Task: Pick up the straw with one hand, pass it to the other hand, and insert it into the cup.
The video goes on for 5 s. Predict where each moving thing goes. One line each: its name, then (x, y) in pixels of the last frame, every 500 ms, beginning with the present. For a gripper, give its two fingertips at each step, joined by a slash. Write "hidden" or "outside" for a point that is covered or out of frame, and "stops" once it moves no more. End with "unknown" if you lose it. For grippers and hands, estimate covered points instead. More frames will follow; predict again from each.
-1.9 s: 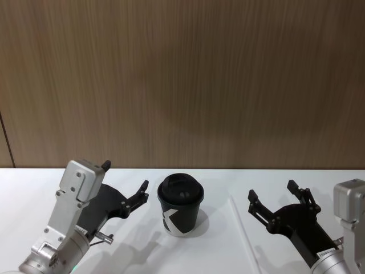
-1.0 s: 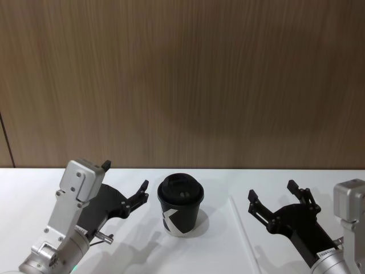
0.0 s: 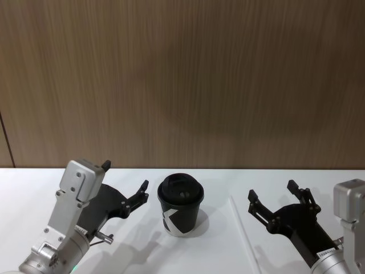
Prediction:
robot's right gripper: (253, 192)/(291, 182) (253, 192)/(291, 182) (250, 194)/(289, 183) (240, 209)/(277, 196) (241, 232)/(277, 217) (243, 253)/(278, 235) (242, 261)/(276, 244) (240, 264)/(274, 250) (239, 268)/(273, 256) (241, 268)/(269, 259) (243, 268)/(265, 261)

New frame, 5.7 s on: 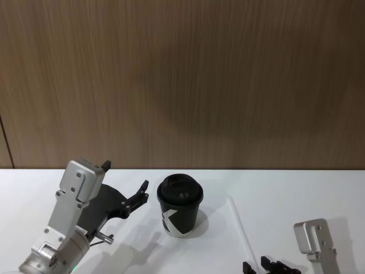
white straw: (245, 236) (241, 236) (237, 235) (235, 233) (245, 216) (257, 176) (261, 141) (250, 118) (236, 109) (226, 103) (224, 101)
robot's left gripper: (109, 162)/(145, 181) (109, 162)/(145, 181) (109, 162)/(145, 181) (109, 162)/(145, 181) (109, 162)/(145, 181) (109, 162)/(145, 181) (109, 162)/(145, 181) (109, 162)/(145, 181) (109, 162)/(145, 181) (114, 158)/(150, 178) (127, 147)/(162, 169)
robot's right gripper: (246, 268)/(262, 263) (251, 268)/(258, 265) (255, 267)/(256, 267) (255, 266)/(257, 266) (263, 246)/(264, 245) (279, 216)/(280, 215) (288, 184)/(290, 183) (283, 169)/(284, 168) (271, 165)/(272, 164) (267, 164)/(268, 163) (266, 164)/(267, 163)

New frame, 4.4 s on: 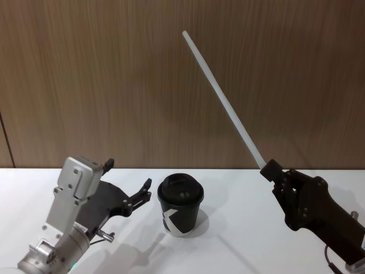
robot's left gripper: (112, 160)/(148, 180) (125, 149)/(160, 170) (140, 136)/(172, 158) (166, 125)/(194, 148) (197, 117)/(220, 140) (211, 112)/(233, 133) (223, 112)/(245, 130) (230, 110)/(252, 126) (236, 111)/(251, 121) (239, 116)/(243, 119) (239, 117)/(241, 119)

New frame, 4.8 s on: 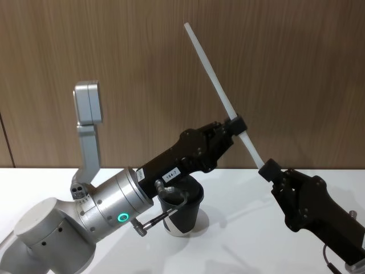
white straw: (225, 99) (225, 99) (225, 100) (223, 103) (210, 104) (189, 113) (181, 123) (182, 126) (184, 128) (187, 133) (189, 136)
robot's left gripper: (239, 117)/(242, 119) (239, 118)/(240, 119) (240, 121)/(241, 122) (233, 126)/(234, 127) (211, 125)/(213, 127) (187, 129)/(189, 130) (180, 139)/(182, 140) (179, 139)/(180, 140) (183, 143)/(185, 143) (188, 147)/(189, 148) (189, 150)/(190, 151)
robot's right gripper: (266, 164)/(267, 163) (259, 166)/(267, 155) (253, 172)/(272, 150) (252, 175)/(274, 149) stops

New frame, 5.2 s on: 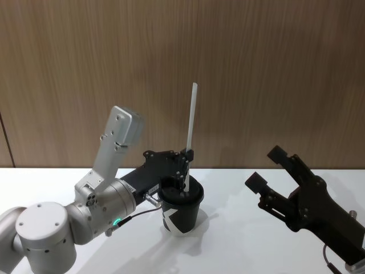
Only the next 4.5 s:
white straw: (190, 137) (191, 140) (190, 142) (183, 165) (183, 187) (185, 192) stops
robot's left gripper: (190, 151)/(191, 152) (191, 153)/(192, 154) (189, 155)/(190, 156) (186, 155)/(191, 158) (180, 150)/(199, 163) (171, 143)/(202, 164) (166, 137)/(199, 160) (156, 145)/(190, 170) (143, 151)/(179, 178) (137, 153)/(174, 180)
robot's right gripper: (252, 175)/(274, 149) (252, 175)/(274, 149) (252, 175)/(274, 149) (252, 175)/(274, 149) (252, 175)/(274, 149) (252, 173)/(275, 148) (246, 162)/(274, 143) (234, 163)/(266, 147) (225, 172)/(259, 157) (221, 178)/(255, 161)

